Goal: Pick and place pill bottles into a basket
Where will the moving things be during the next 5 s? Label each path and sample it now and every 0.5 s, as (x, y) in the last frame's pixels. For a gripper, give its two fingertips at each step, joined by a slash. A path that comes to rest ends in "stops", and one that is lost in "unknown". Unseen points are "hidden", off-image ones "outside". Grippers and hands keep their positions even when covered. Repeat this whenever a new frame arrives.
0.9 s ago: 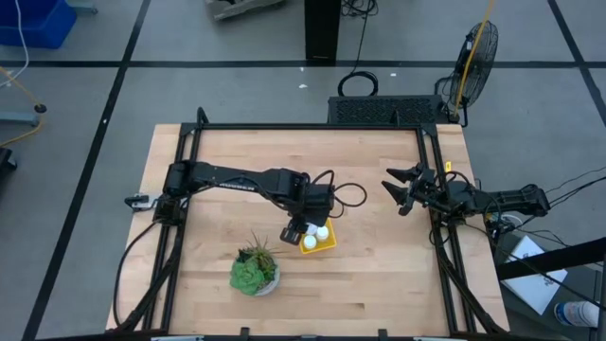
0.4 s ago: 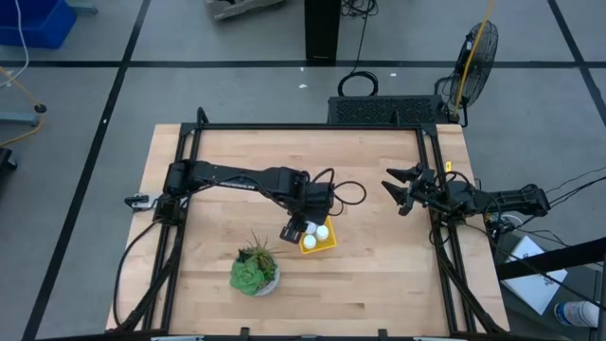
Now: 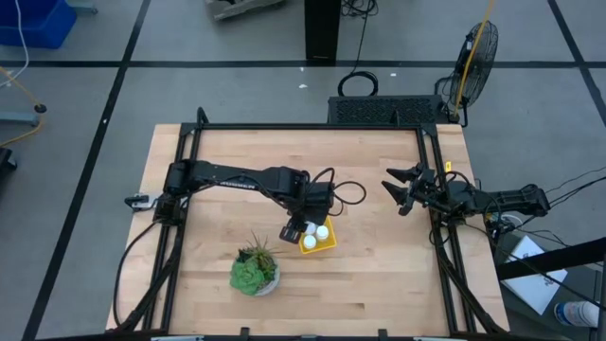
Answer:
robot's left gripper: (310, 217)/(306, 227) (307, 220)/(303, 230) (308, 221)/(304, 231) (306, 223)/(302, 232) (303, 226)/(300, 234) (305, 224)/(299, 239) (311, 221)/(307, 239) (314, 200)/(309, 222) (271, 172)/(271, 194) (245, 176)/(247, 195) (240, 181)/(242, 198)
robot's right gripper: (382, 183)/(386, 172) (382, 183)/(386, 172) (382, 183)/(386, 172) (382, 183)/(386, 172) (382, 182)/(386, 172) (382, 183)/(386, 172) (382, 183)/(386, 172) (384, 185)/(387, 173) (401, 191)/(399, 174) stops

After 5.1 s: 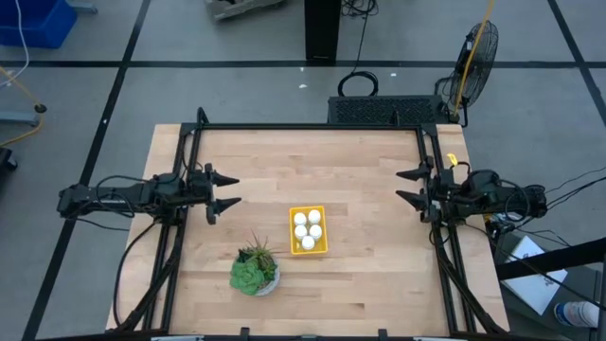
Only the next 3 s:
robot's left gripper: (240, 181)/(242, 198) (241, 181)/(243, 198) (241, 183)/(244, 200) (242, 185)/(244, 203) (241, 180)/(245, 198) (243, 185)/(244, 204) (244, 192)/(243, 211)
robot's right gripper: (399, 188)/(399, 172) (387, 198)/(387, 183) (380, 205)/(380, 190) (380, 208)/(379, 193) (380, 209)/(379, 194) (383, 220)/(379, 204) (381, 216)/(378, 201)

